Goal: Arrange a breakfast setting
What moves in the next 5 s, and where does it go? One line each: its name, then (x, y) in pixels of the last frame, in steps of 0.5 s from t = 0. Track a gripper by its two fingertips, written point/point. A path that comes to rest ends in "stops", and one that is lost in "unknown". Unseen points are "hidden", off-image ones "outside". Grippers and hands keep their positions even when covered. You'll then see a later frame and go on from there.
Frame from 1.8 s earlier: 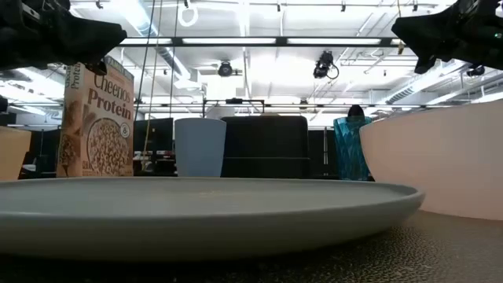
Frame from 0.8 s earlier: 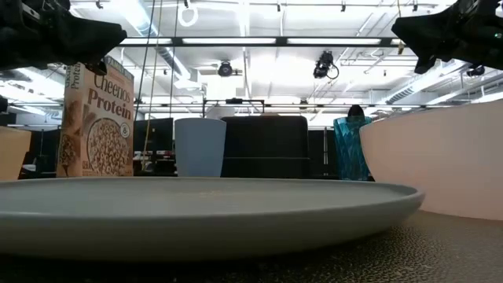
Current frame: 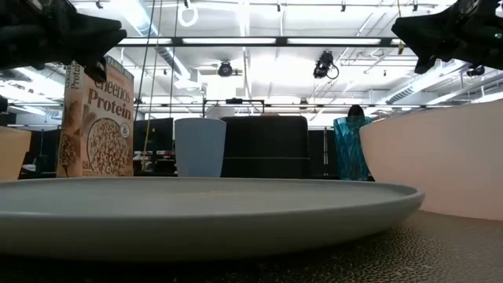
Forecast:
robot's left gripper: (125, 34)/(120, 26) (122, 14)/(117, 4) (120, 13)/(116, 4) outside outside outside (51, 41)/(58, 36) (64, 53)/(89, 46) (72, 53)/(93, 48) (66, 4)/outside (48, 36)/(62, 29)
robot's right gripper: (389, 19)/(386, 25) (389, 19)/(386, 25) (408, 12)/(406, 20) (410, 17)/(407, 25) (394, 13)/(391, 21) outside/(346, 4) outside outside stops

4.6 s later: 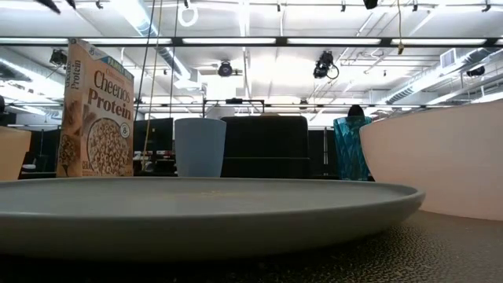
robot's left gripper: (62, 15)/(77, 10) (48, 37)/(61, 30) (70, 34)/(81, 28) (62, 49)/(86, 39) (60, 75)/(87, 72) (63, 86)/(96, 87) (78, 88)/(110, 85) (88, 94)/(118, 89) (86, 98)/(113, 100) (88, 80)/(114, 80) (77, 78)/(104, 73)

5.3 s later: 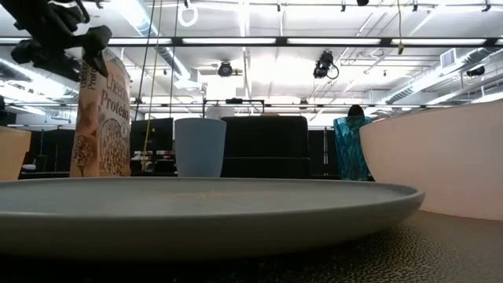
Cheerios Protein cereal box: (103, 117) (103, 117) (103, 117) (103, 117) (104, 117) (119, 87) (164, 34) (214, 10) hidden hidden hidden
robot's left gripper: (81, 81)/(108, 76) (77, 97)/(105, 93) (79, 108)/(107, 105) (90, 115)/(117, 110) (94, 112)/(110, 110) (116, 74)/(116, 74) outside outside outside outside outside

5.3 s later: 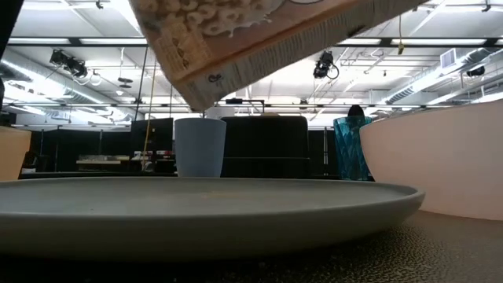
Cheerios Protein cereal box: (250, 35) (259, 43) (271, 43) (283, 46) (292, 51) (301, 56) (292, 52) (279, 47) (255, 39) (249, 36) (244, 35)
robot's left gripper: outside outside outside outside outside outside outside outside (120, 33)/outside (164, 26)/outside outside

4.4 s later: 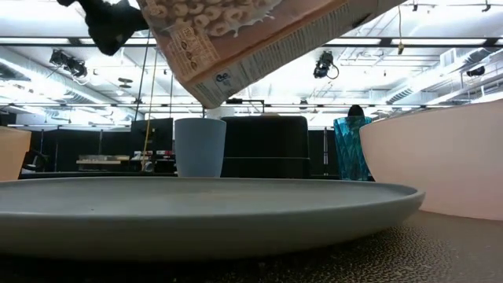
Cheerios Protein cereal box: (250, 37) (244, 35) (244, 35) (274, 39) (302, 43) (319, 44) (325, 42) (329, 43) (334, 45) (330, 46) (336, 42)
robot's left gripper: (156, 22)/outside outside outside outside (177, 9)/outside (201, 1)/outside outside outside outside stops

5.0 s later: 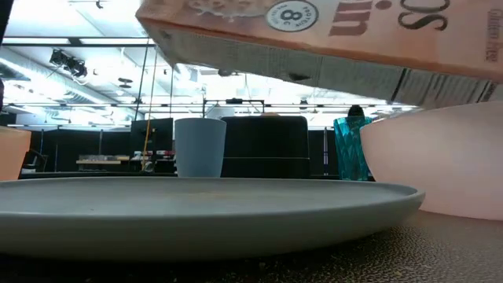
Cheerios Protein cereal box: (336, 42) (332, 44) (332, 46) (335, 47) (332, 48) (329, 48) (329, 47) (327, 47) (325, 46) (331, 42) (334, 36)

